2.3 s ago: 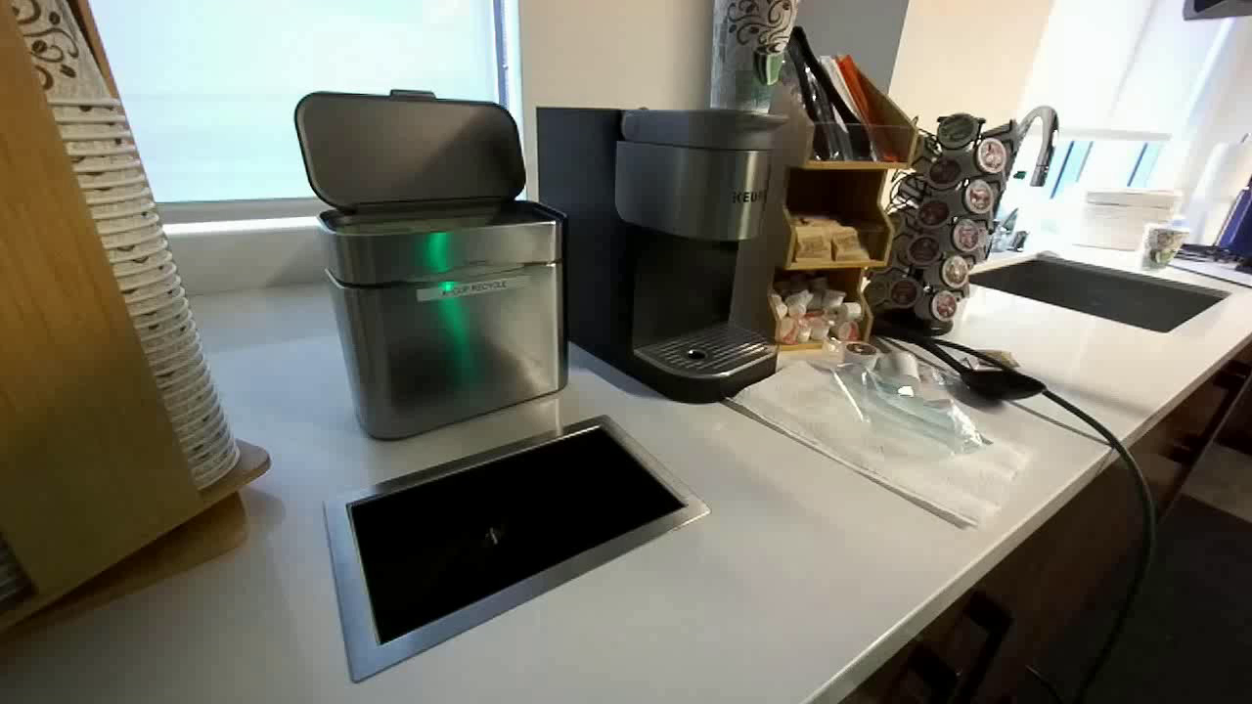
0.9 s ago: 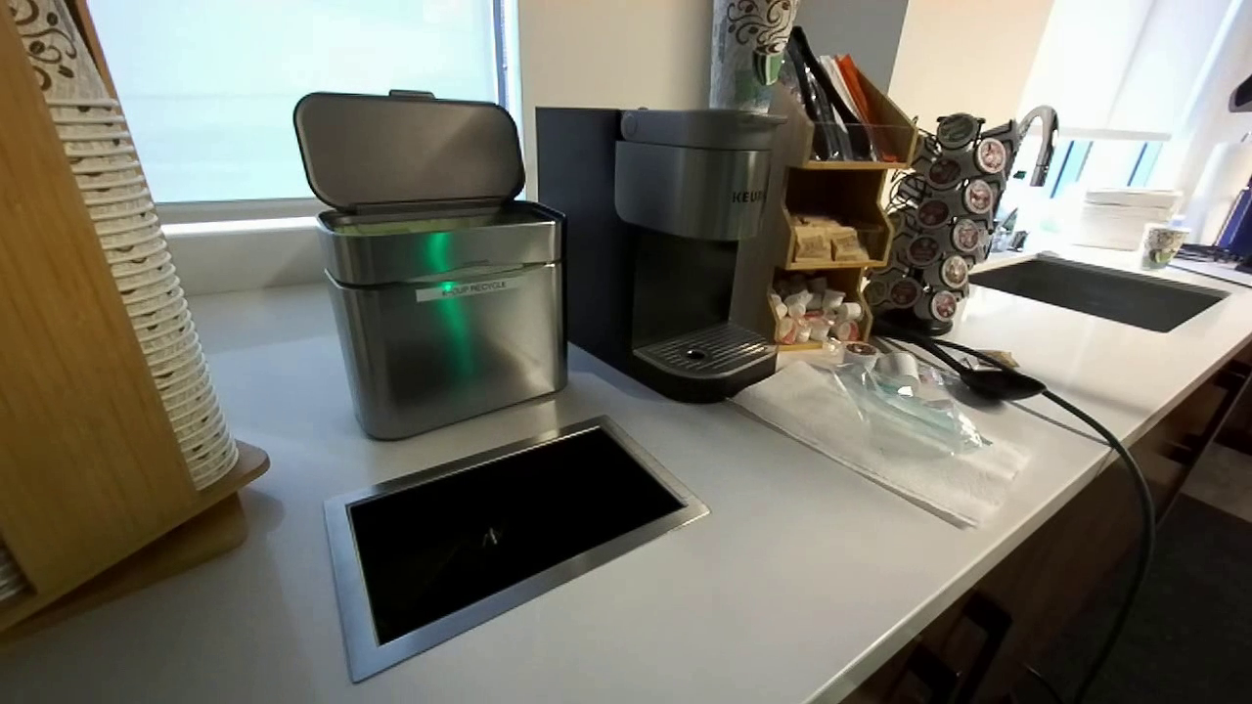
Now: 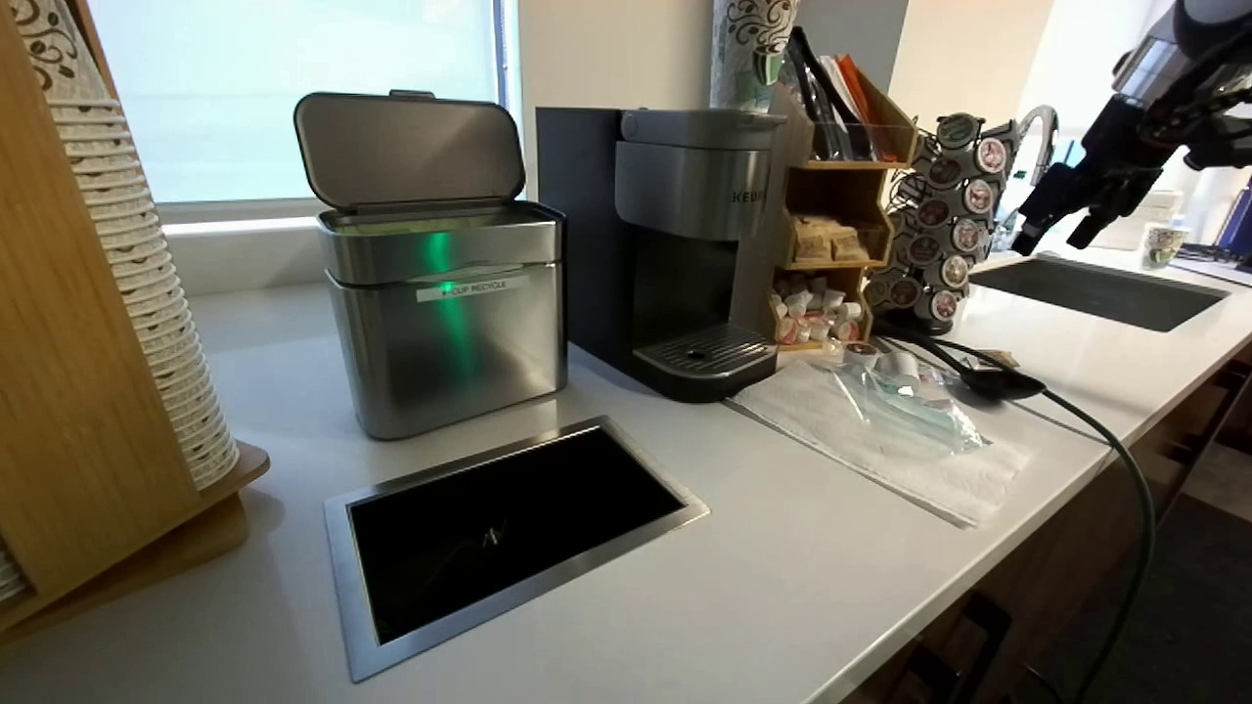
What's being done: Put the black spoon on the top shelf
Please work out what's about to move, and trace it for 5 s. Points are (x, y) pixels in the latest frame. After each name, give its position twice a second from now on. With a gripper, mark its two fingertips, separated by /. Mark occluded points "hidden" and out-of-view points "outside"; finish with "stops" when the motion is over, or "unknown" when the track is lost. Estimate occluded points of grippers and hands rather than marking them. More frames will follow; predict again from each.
gripper: (1072, 247)/(1022, 254) (1011, 279)/(962, 286) (957, 313)/(904, 315) (963, 325)/(913, 330) (968, 341)/(921, 349) (951, 351)/(904, 356) (945, 350)/(896, 353) (949, 342)/(900, 344) (950, 347)/(903, 349) (944, 354)/(908, 356) (927, 356)/(917, 357)

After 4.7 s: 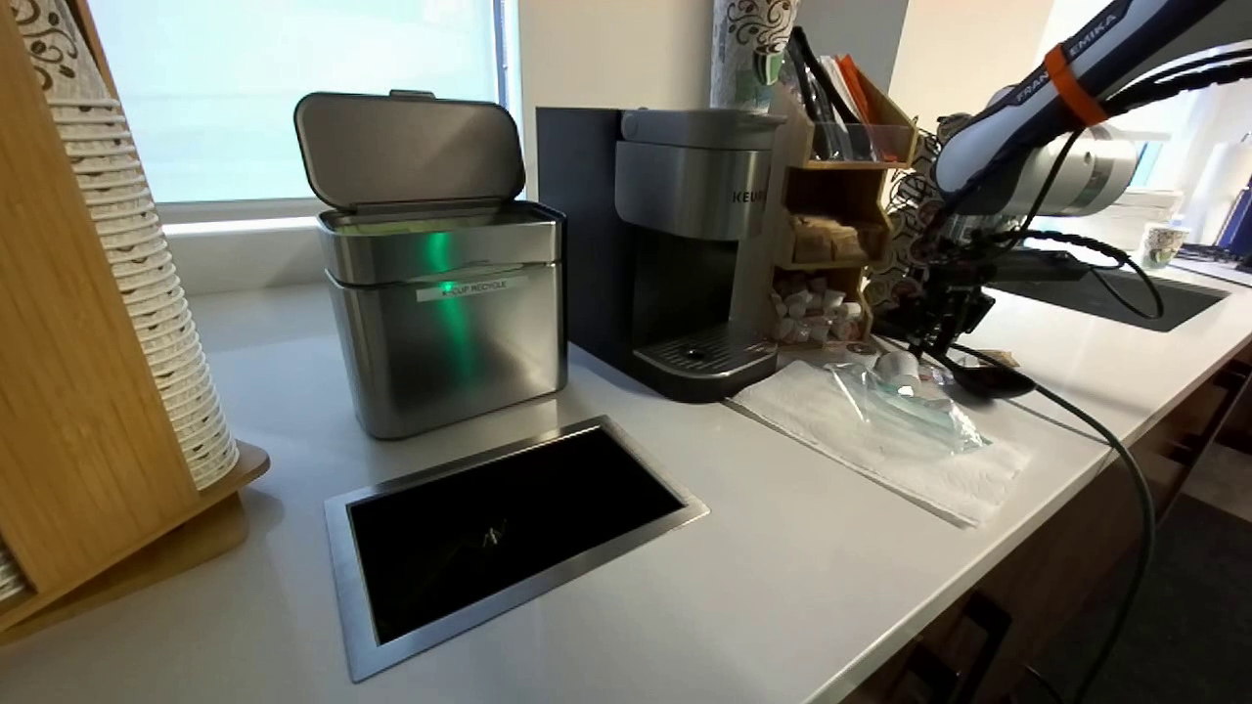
black spoon: (964, 366) (945, 352) (942, 321) (947, 280) (949, 231) (945, 157) (940, 84) (915, 64) (879, 43) (862, 46) (858, 60)
gripper: (937, 358)/(914, 359) (922, 347)/(912, 348) (907, 326)/(897, 327) (908, 270)/(898, 270) (936, 200)/(925, 200) (900, 110)/(890, 110) (923, 33)/(912, 33) (924, 33)/(913, 32) outside outside (859, 15)/(848, 14)

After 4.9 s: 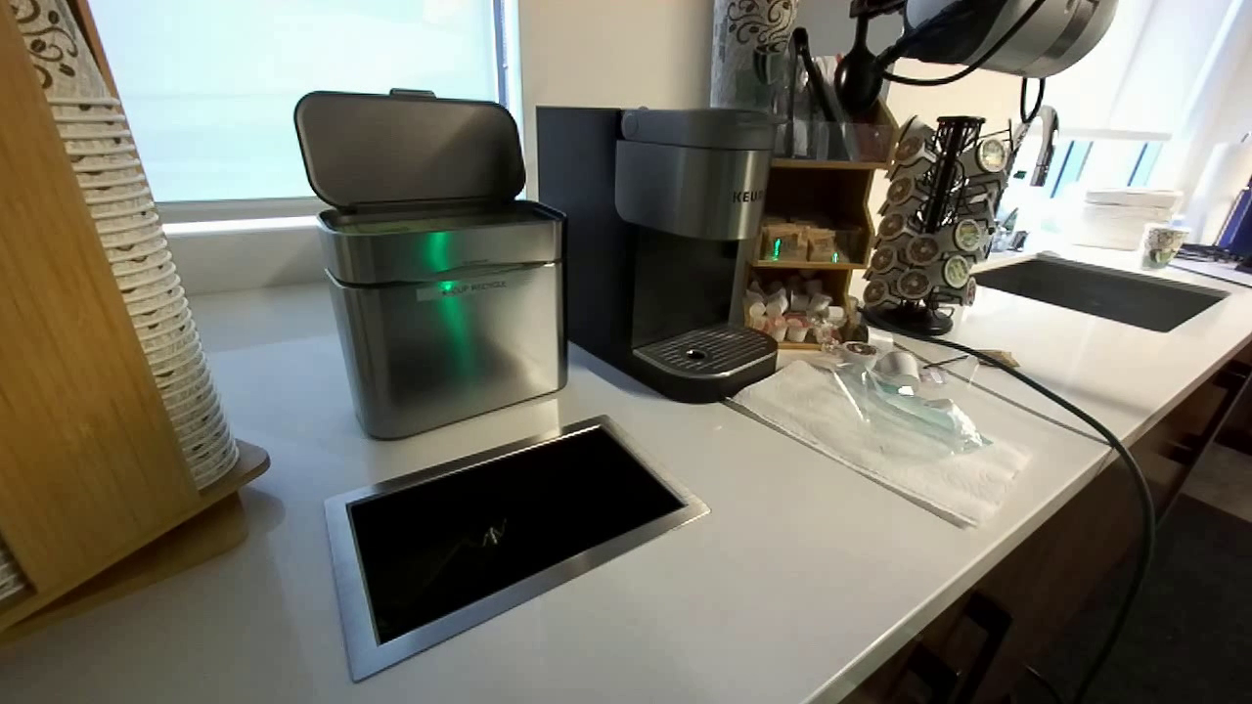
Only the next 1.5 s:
black spoon: (859, 59) (857, 72) (853, 96) (853, 100)
gripper: (861, 12)/(851, 11) (859, 33)/(847, 31) (890, 19)/(846, 13) (924, 20)/(868, 15)

